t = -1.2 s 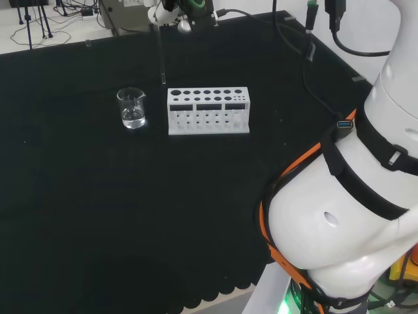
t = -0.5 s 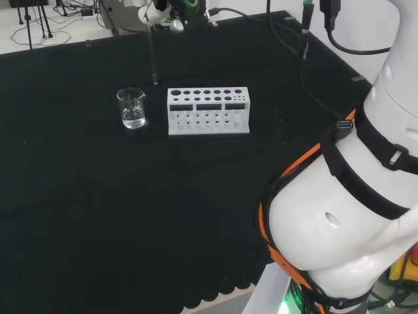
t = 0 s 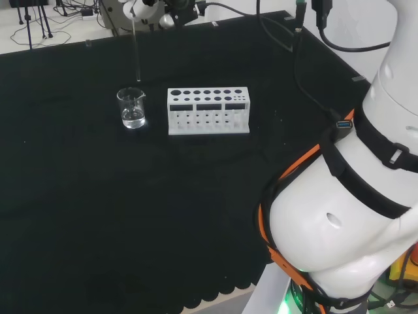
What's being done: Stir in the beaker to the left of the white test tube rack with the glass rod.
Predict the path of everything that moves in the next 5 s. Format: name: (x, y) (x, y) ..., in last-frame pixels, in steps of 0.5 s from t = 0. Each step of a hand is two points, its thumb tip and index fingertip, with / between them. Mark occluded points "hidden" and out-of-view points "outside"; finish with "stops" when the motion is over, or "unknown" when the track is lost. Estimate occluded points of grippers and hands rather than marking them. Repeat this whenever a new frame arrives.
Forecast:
glass rod: (135, 43) (127, 42) (122, 46) (120, 51) (122, 56) (123, 62) (125, 69) (128, 73) (132, 75) (122, 79) (129, 78)
five-fingered robot hand: (134, 16)/(127, 12) (125, 15)/(118, 10) (121, 19)/(114, 15) (119, 23)/(112, 19) (121, 29)/(114, 25) (123, 35)/(116, 31) (125, 42)/(118, 38) (128, 46)/(121, 43) (133, 49)/(126, 46) (123, 52)/(116, 49) (130, 52)/(123, 48)

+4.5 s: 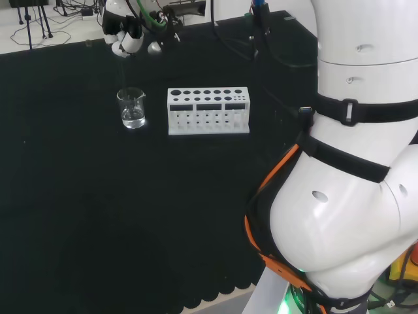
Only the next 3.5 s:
glass rod: (122, 79) (129, 78) (136, 78) (129, 81) (127, 81) (126, 81) (124, 82) (121, 82)
five-fingered robot hand: (123, 52)/(116, 49) (130, 52)/(123, 48) (137, 51)/(131, 48) (129, 54)/(123, 51) (128, 55)/(121, 52) (126, 55)/(120, 52) (124, 55)/(117, 52) (121, 56)/(115, 52)

